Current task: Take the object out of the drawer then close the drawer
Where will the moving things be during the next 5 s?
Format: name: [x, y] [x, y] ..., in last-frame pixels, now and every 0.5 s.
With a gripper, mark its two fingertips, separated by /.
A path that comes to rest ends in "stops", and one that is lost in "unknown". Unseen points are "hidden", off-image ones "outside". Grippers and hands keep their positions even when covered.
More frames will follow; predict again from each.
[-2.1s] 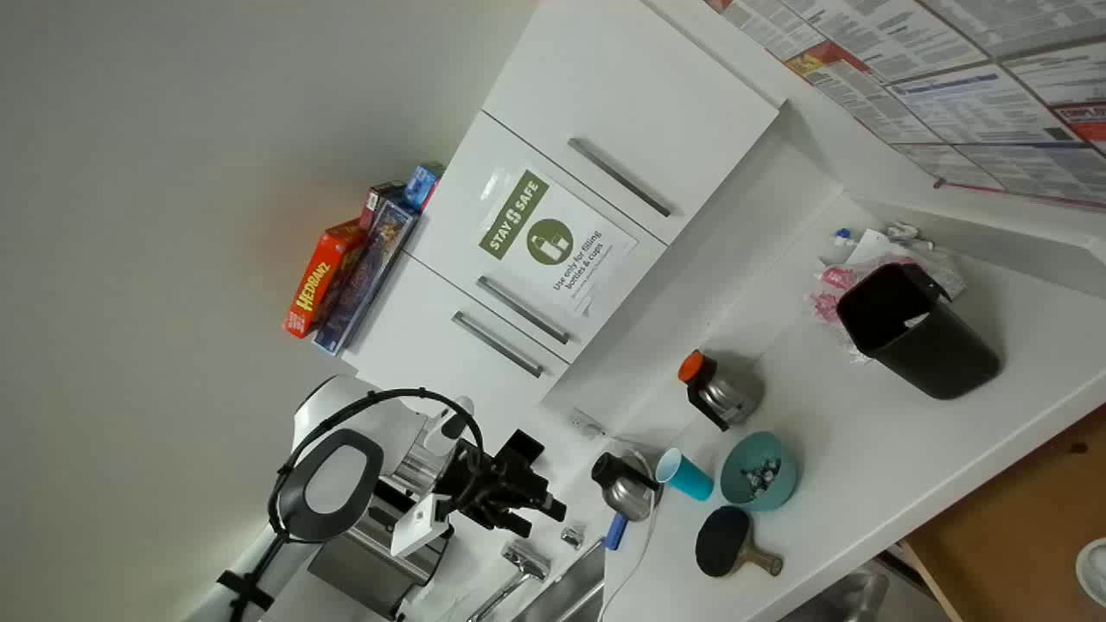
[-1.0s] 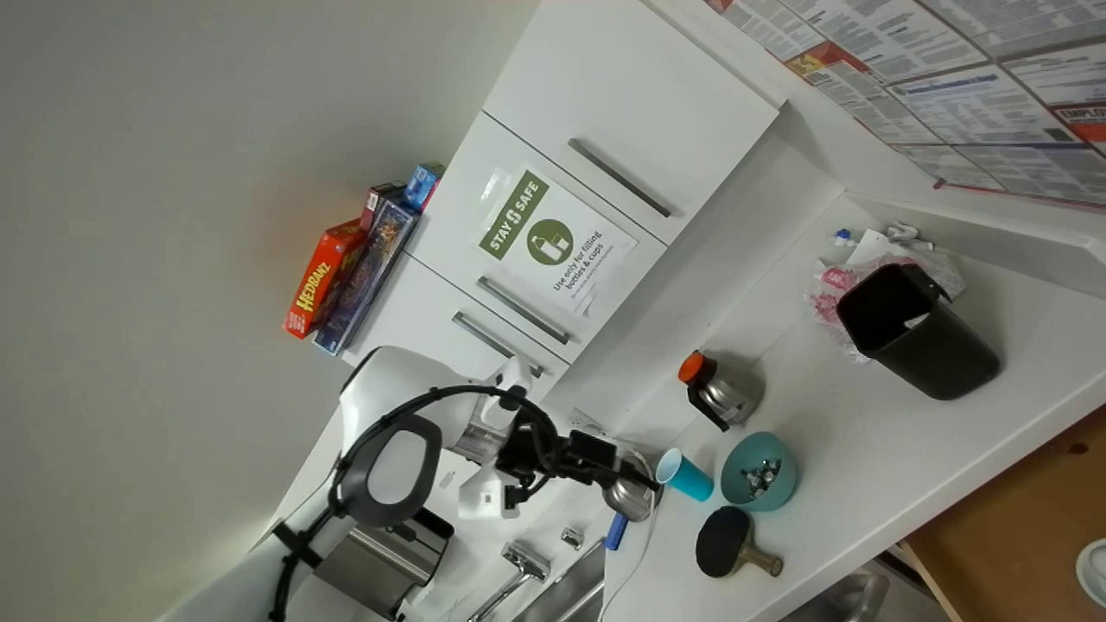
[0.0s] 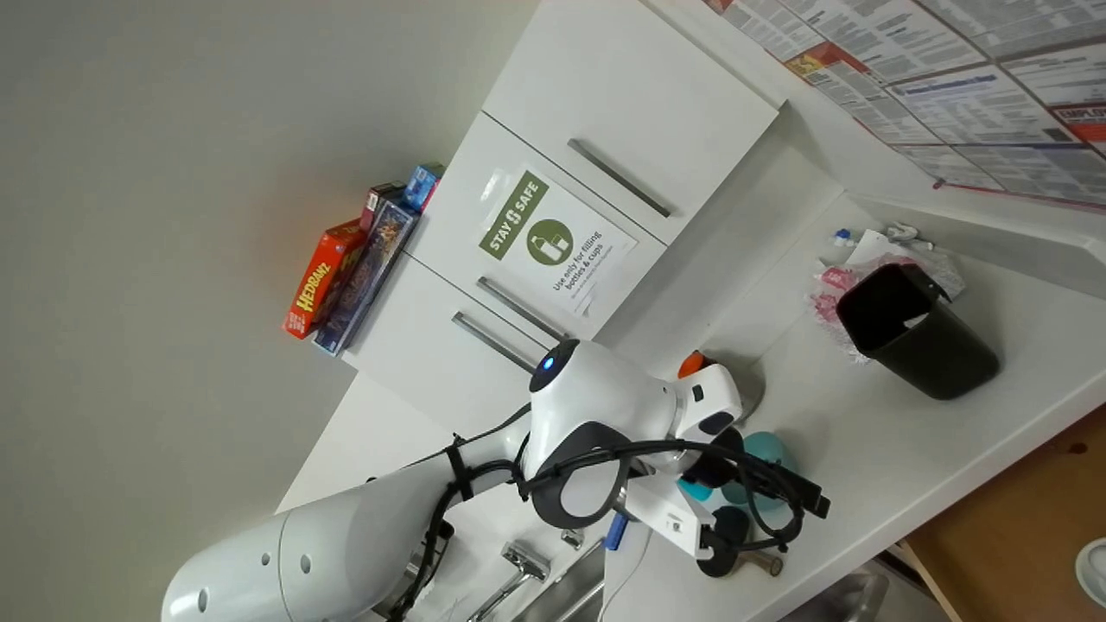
gripper: [824, 505]/[765, 485] [857, 528]/[795, 495] [973, 563]/[902, 515] [1074, 567]/[996, 512] [1093, 575]/[1013, 519] outside/[1036, 539] outside/[1076, 550] outside/[1099, 543] outside/[1096, 533] outside/[1100, 544] outside

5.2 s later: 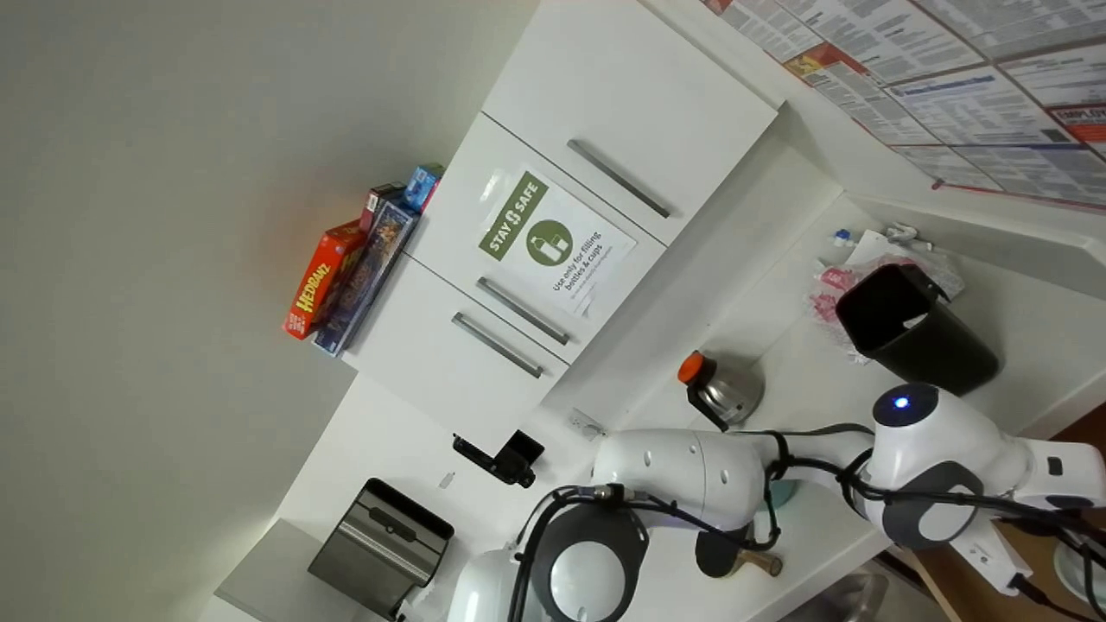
white plastic citrus juicer: [1090, 567] [1034, 539] [943, 487] [863, 454] [856, 467] [863, 476] hidden hidden hidden [866, 479] [866, 479]
gripper: outside/[1097, 548] [1077, 559]/[1038, 533] [951, 473]/[919, 461] [866, 440]/[839, 434] [866, 466]/[839, 461] [871, 468]/[829, 461] [900, 478]/[844, 464] [980, 557]/[899, 515] outside/[970, 593] outside outside

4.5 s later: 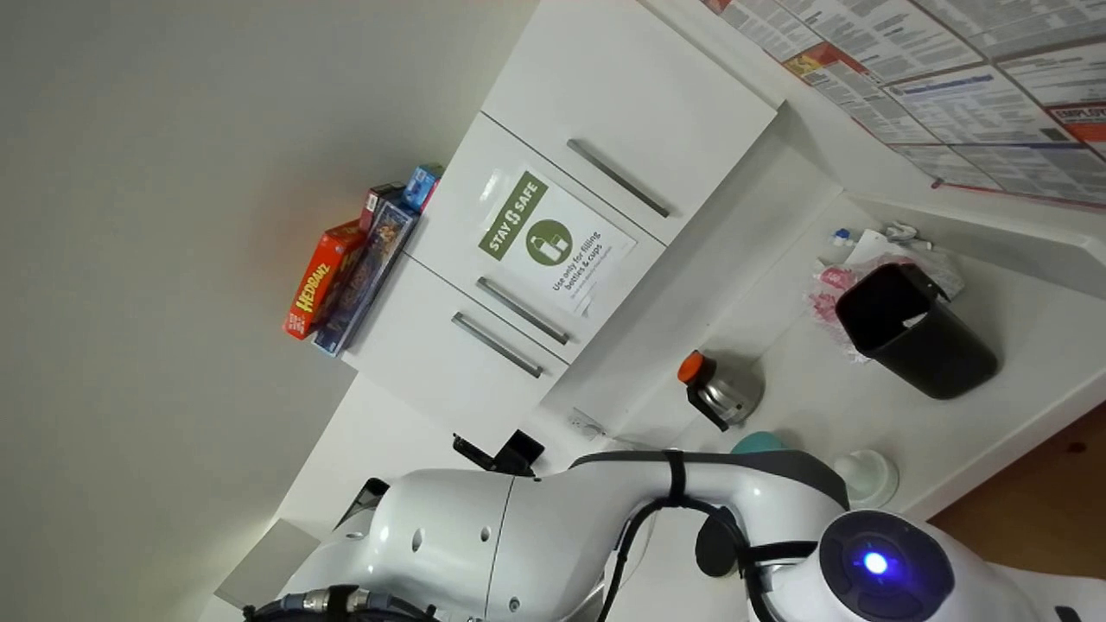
wooden drawer with white front: [1046, 553] [1046, 553] [1046, 553] [1046, 553] [1046, 553] [1046, 553] [1043, 548] [1028, 532] [1004, 509] [985, 492] [978, 486]
gripper: outside outside outside outside outside outside outside outside [1082, 568]/[1081, 568] [1031, 514]/[1030, 513] [1026, 499]/[1025, 499]

